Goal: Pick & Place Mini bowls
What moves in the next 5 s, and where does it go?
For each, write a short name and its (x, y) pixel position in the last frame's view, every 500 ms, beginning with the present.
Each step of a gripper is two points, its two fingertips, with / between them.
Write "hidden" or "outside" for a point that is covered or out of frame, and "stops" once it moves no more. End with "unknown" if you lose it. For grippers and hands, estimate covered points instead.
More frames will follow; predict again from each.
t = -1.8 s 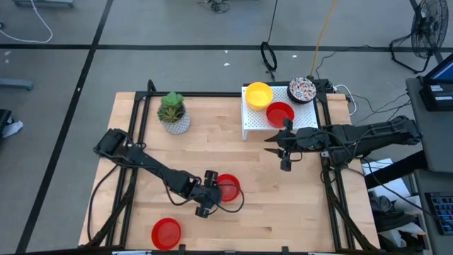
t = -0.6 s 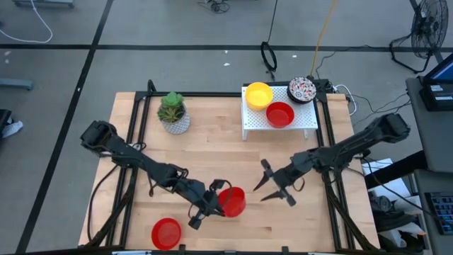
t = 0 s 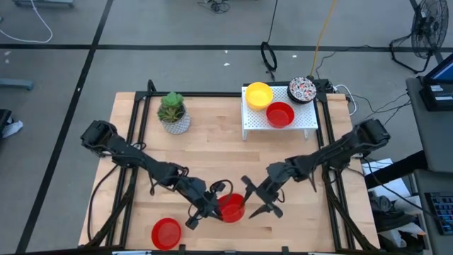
red mini bowl: (231, 208) (232, 209) (237, 203) (249, 169) (275, 121) (284, 107) (281, 111) stops
red mini bowl: (166, 234) (166, 234) (166, 234) (166, 234) (166, 234) (166, 234) (166, 234) (166, 234) (168, 231) (173, 226) (177, 220)
robot's left gripper: (223, 219)/(223, 219) (225, 218)/(224, 218) (231, 210)/(228, 215) (240, 198)/(235, 213) (241, 194)/(237, 210) (239, 199)/(236, 213) (235, 200)/(233, 214) (216, 217)/(214, 230) (189, 238)/(193, 248) (177, 236)/(185, 244) (180, 228)/(186, 236)
robot's right gripper: (249, 219)/(241, 210) (245, 220)/(241, 216) (244, 218)/(244, 218) (250, 187)/(250, 187) (269, 131)/(269, 131) (272, 119)/(272, 119) (270, 119)/(272, 117) (269, 122)/(273, 114) (267, 132)/(270, 123) stops

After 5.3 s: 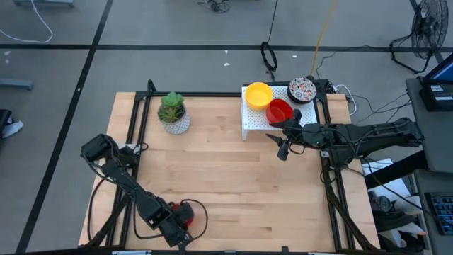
red mini bowl: (180, 217) (210, 215) (231, 212) (235, 210) (236, 213) (237, 215) (238, 212) (250, 185) (270, 141) (277, 123) (279, 113)
robot's left gripper: (187, 229)/(187, 230) (213, 229)/(213, 229) (229, 222)/(229, 223) (230, 222)/(230, 222) (230, 223)/(230, 224) (230, 223)/(230, 225) (234, 221)/(232, 226) (241, 205)/(239, 216) (235, 188)/(231, 202) (230, 186)/(226, 199) (228, 186)/(225, 199)
robot's right gripper: (267, 133)/(270, 125) (261, 162)/(260, 154) (262, 199)/(256, 190) (249, 209)/(241, 199) (246, 218)/(238, 210) (246, 220)/(246, 220) (246, 221)/(246, 221) (255, 201)/(255, 201) (269, 153)/(269, 153) (274, 124)/(274, 124) (268, 118)/(268, 118)

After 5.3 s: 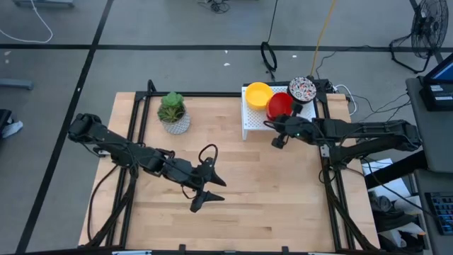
robot's left gripper: (227, 186)/(224, 199) (227, 186)/(225, 199) (227, 186)/(224, 199) (225, 184)/(223, 197) (199, 168)/(196, 183) (186, 164)/(186, 178) (185, 164)/(186, 178) (187, 166)/(189, 178) (195, 175)/(192, 186) (189, 155)/(184, 165) (182, 142)/(179, 152)
robot's right gripper: (271, 118)/(271, 118) (273, 120)/(273, 119) (273, 119)/(276, 115) (273, 123)/(277, 116) (280, 134)/(283, 126) (276, 147)/(278, 139) (276, 154)/(277, 146) stops

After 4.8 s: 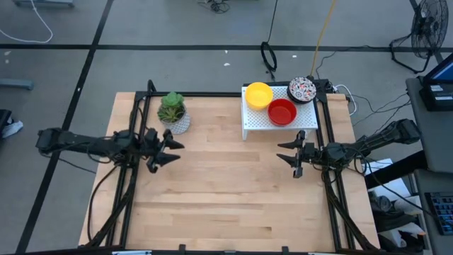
robot's left gripper: (185, 148)/(180, 157) (179, 140)/(176, 149) (179, 137)/(179, 145) stops
robot's right gripper: (277, 154)/(278, 146) (277, 155)/(278, 146) (277, 155)/(278, 146) (277, 155)/(278, 146) (284, 149)/(285, 141) (294, 142)/(294, 135) (304, 137)/(303, 130) stops

